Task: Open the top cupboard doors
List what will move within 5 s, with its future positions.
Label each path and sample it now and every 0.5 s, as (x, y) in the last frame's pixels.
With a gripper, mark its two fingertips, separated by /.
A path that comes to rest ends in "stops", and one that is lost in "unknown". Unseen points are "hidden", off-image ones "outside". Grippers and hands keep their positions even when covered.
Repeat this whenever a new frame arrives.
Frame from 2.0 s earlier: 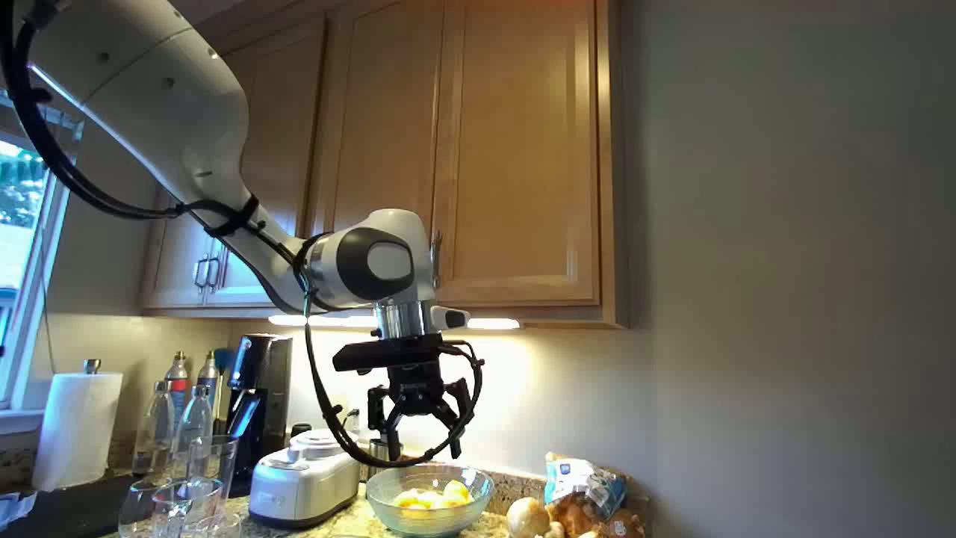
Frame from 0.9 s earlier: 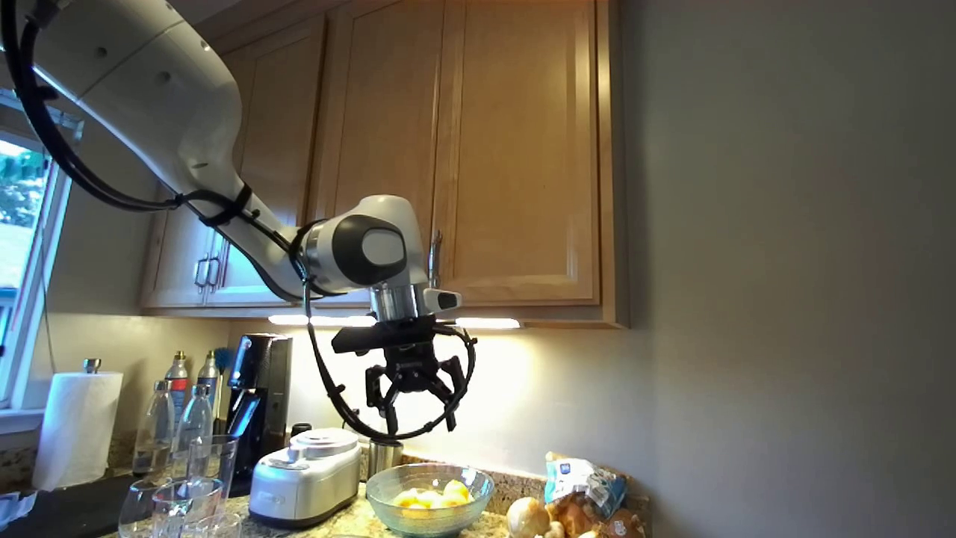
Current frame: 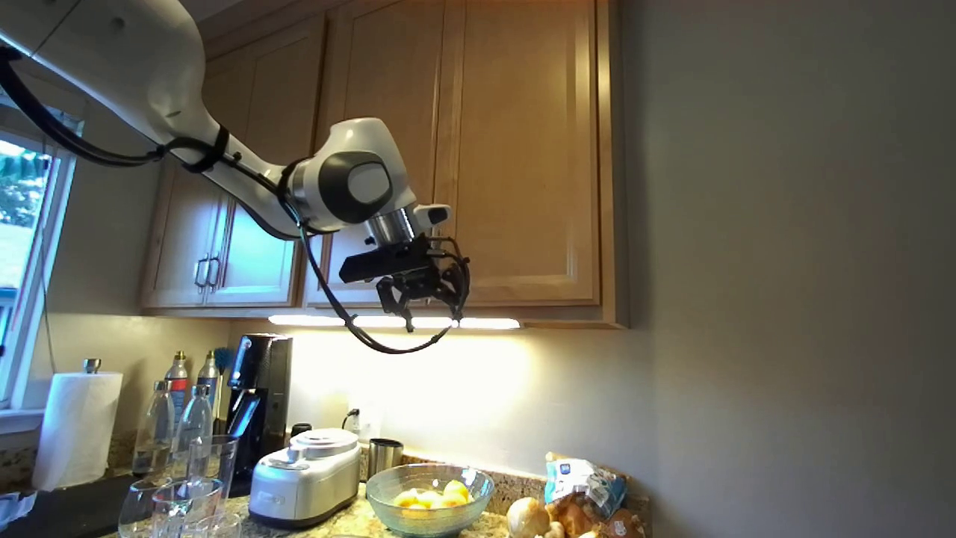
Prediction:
gripper: (459, 323)/(414, 331) (446, 276)/(404, 281) (441, 250)/(402, 254) (449, 249)/(410, 253) (449, 259)/(418, 261) (443, 259)/(431, 260) (438, 262)/(431, 263) (429, 257)/(422, 258) (426, 249)/(414, 250) (469, 252)/(426, 266) (477, 339)/(402, 362)

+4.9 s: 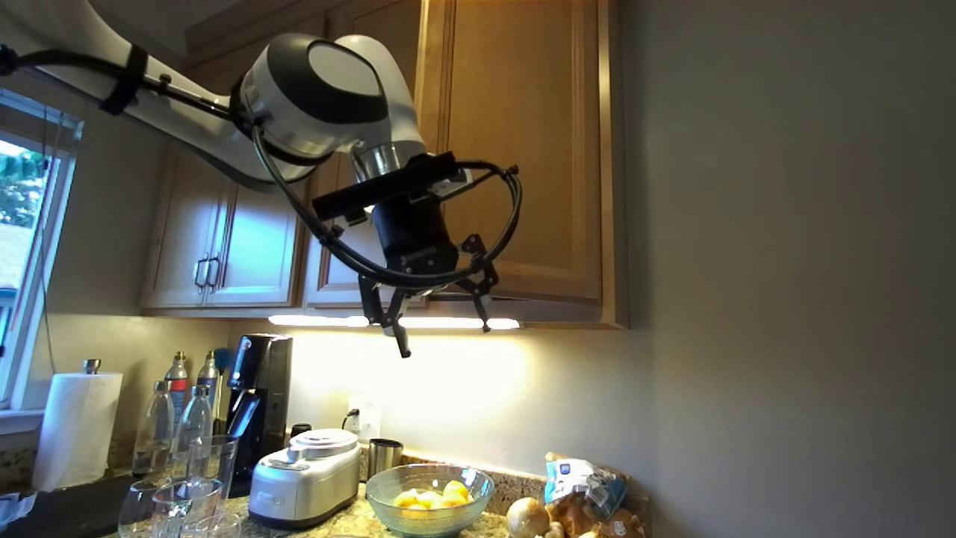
wooden cupboard door with metal handle: (508, 149) (508, 149) (508, 149) (506, 149) (509, 149) (512, 148) (522, 148) (585, 146) (639, 145) stops
gripper: (487, 330)/(414, 354) (373, 375)/(291, 378) (318, 368)/(243, 367) (365, 345)/(307, 352) (386, 354)/(336, 358) (419, 354)/(378, 355) (472, 356)/(435, 359) (524, 383)/(482, 391) (504, 408)/(459, 412) (444, 402)/(395, 399) (434, 372)/(385, 373)

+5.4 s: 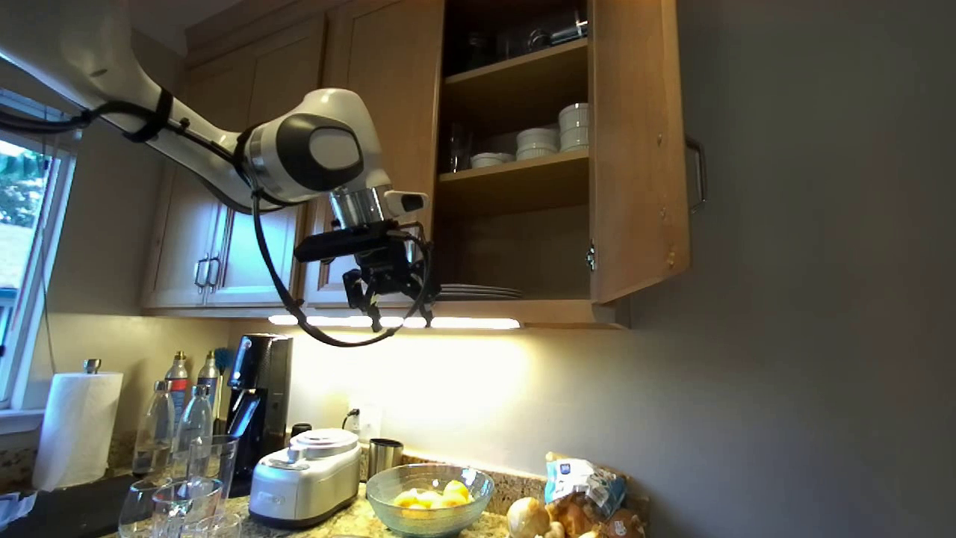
wooden cupboard door with metal handle: (378, 152) (378, 152) (378, 152) (378, 152) (378, 152) (378, 152) (378, 152) (378, 152) (374, 152) (358, 150) (342, 148)
gripper: (429, 325)/(382, 331) (430, 282)/(386, 290) (431, 281)/(387, 289) (437, 274)/(396, 282) (447, 269)/(410, 274) (426, 257)/(389, 261) (421, 265)/(394, 268) (424, 273)/(411, 274) (417, 273)/(411, 273) (389, 267)/(381, 268) (323, 257)/(311, 258)

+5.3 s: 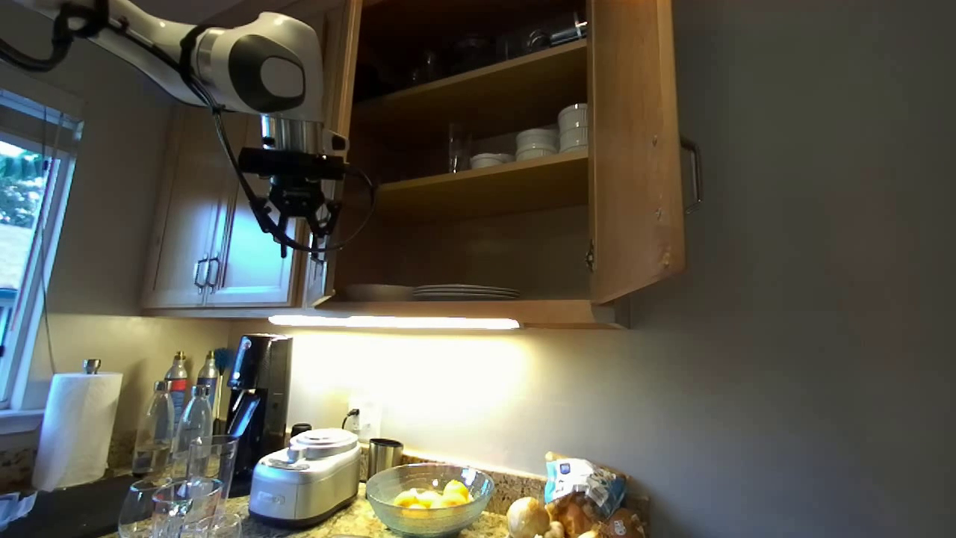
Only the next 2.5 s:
wooden cupboard door with metal handle: (333, 146) (305, 146) (276, 146) (249, 149) stops
gripper: (316, 258)/(289, 257) (283, 262)/(227, 249) (206, 281)/(142, 254) (249, 326)/(192, 297) (317, 333)/(264, 318) (354, 340)/(304, 335)

